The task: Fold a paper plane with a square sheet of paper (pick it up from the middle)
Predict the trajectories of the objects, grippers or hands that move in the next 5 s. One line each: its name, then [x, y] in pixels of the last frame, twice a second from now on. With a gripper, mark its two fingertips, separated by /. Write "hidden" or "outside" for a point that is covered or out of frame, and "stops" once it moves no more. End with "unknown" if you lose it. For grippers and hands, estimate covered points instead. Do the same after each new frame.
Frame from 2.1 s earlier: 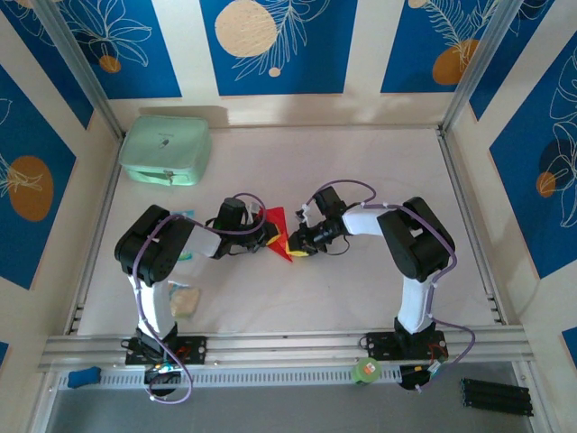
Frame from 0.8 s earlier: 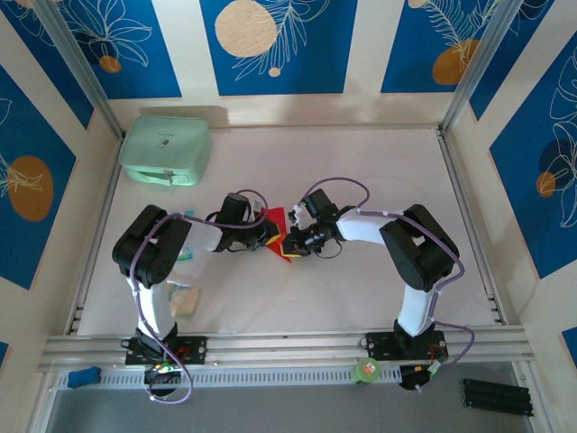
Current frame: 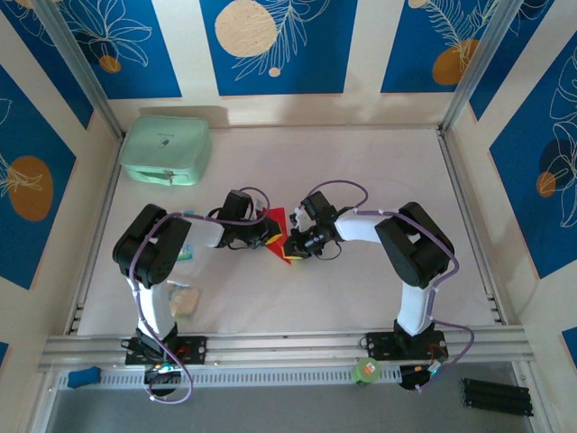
robot's right gripper: [285, 255]/[287, 256] [285, 254]/[287, 255] [287, 259]/[289, 259] [286, 252]/[287, 252] [285, 256]/[285, 256] [289, 258]/[289, 258] [291, 261]/[291, 261] [290, 258]/[291, 258] [281, 244]/[281, 244] [284, 252]/[284, 252] [290, 261]/[290, 261]

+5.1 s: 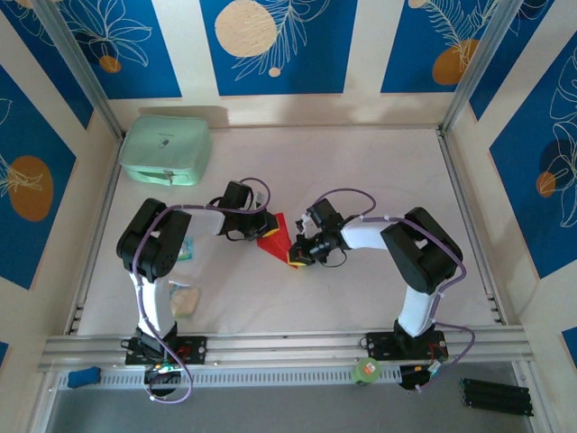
robot's left gripper: [275, 230]/[278, 229] [276, 230]/[278, 229] [276, 230]/[279, 228] [272, 231]/[276, 228] [279, 236]/[282, 235] [283, 245]/[286, 244] [277, 240]/[280, 239] [259, 223]/[262, 221] [245, 207]/[249, 206] [272, 224]/[275, 223] [276, 236]/[278, 236]

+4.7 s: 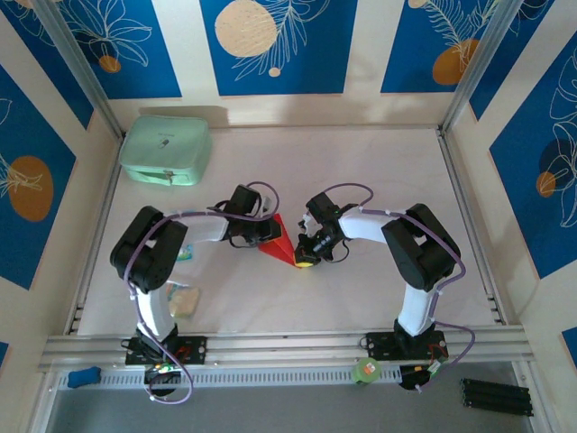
red folded paper: [272, 237] [273, 237] [273, 237] [274, 237] [274, 237] [274, 233] [273, 224] [272, 214] [273, 209] [273, 205] [272, 204]
robot's left gripper: [278, 235]/[280, 234] [276, 237]/[278, 236] [277, 236]/[279, 235] [261, 216]/[271, 209] [234, 226]/[253, 213] [231, 226]/[252, 210] [250, 203]/[263, 190] [265, 196]/[271, 188] [260, 198]/[267, 189] [270, 195]/[273, 190] [271, 191]/[272, 190]
robot's right gripper: [299, 264]/[299, 264] [300, 265]/[300, 265] [310, 271]/[310, 271] [299, 240]/[306, 242] [283, 231]/[289, 232] [279, 231]/[280, 231] [279, 203]/[279, 203] [278, 199]/[278, 199] stops

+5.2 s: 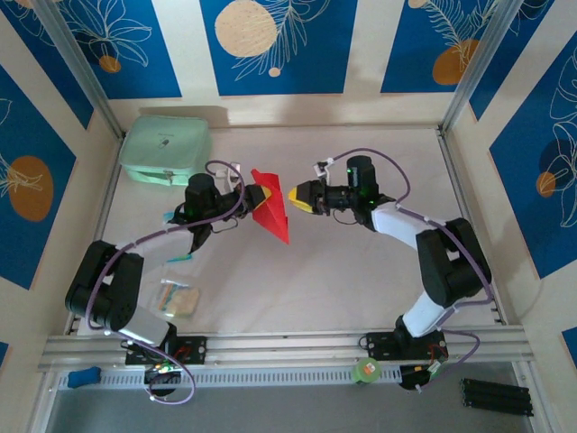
red folded paper: [270, 205] [245, 205] [230, 199] [238, 202] [246, 206] [250, 209] [252, 213] [253, 214] [252, 214] [276, 229] [288, 237]
robot's left gripper: [270, 193]/[270, 193] [253, 185]/[254, 185] [239, 194]/[241, 195] [246, 198]/[248, 201] [250, 202]/[255, 206] [264, 213]/[272, 218] [273, 224]/[290, 227] [245, 220]/[259, 216] [243, 222]/[257, 218] [265, 239]/[275, 232] [279, 246]/[285, 241]
robot's right gripper: [289, 196]/[292, 200] [321, 193]/[334, 198] [336, 203]/[351, 208] [341, 206]/[356, 211] [345, 208]/[360, 214] [348, 206]/[363, 213] [349, 209]/[364, 218] [335, 209]/[352, 220] [329, 212]/[346, 222] [322, 217]/[339, 226] [301, 238]/[303, 240]

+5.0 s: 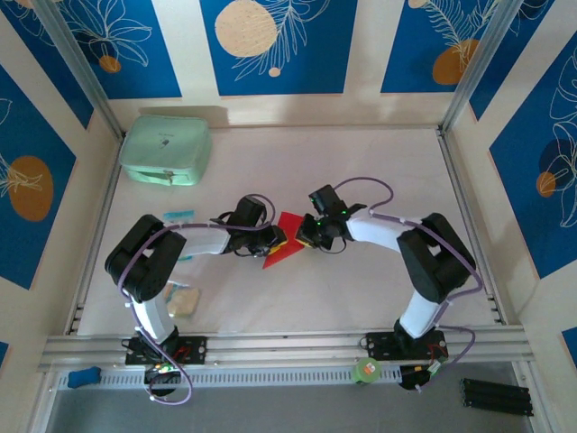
robot's left gripper: [279, 246]/[285, 241] [278, 241]/[283, 238] [271, 251]/[274, 250] [271, 250]/[274, 249] [272, 250]/[274, 248] [272, 250]/[274, 249] [272, 250]/[274, 249] [271, 250]/[274, 248] [269, 250]/[273, 247] stops
robot's right gripper: [300, 239]/[302, 240] [294, 245]/[294, 245] [294, 243]/[294, 243] [298, 234]/[307, 241] [303, 241]/[309, 245] [302, 241]/[306, 244] [304, 241]/[308, 244] [295, 238]/[299, 241] [294, 240]/[298, 243] [287, 234]/[292, 237] [291, 239]/[291, 239]

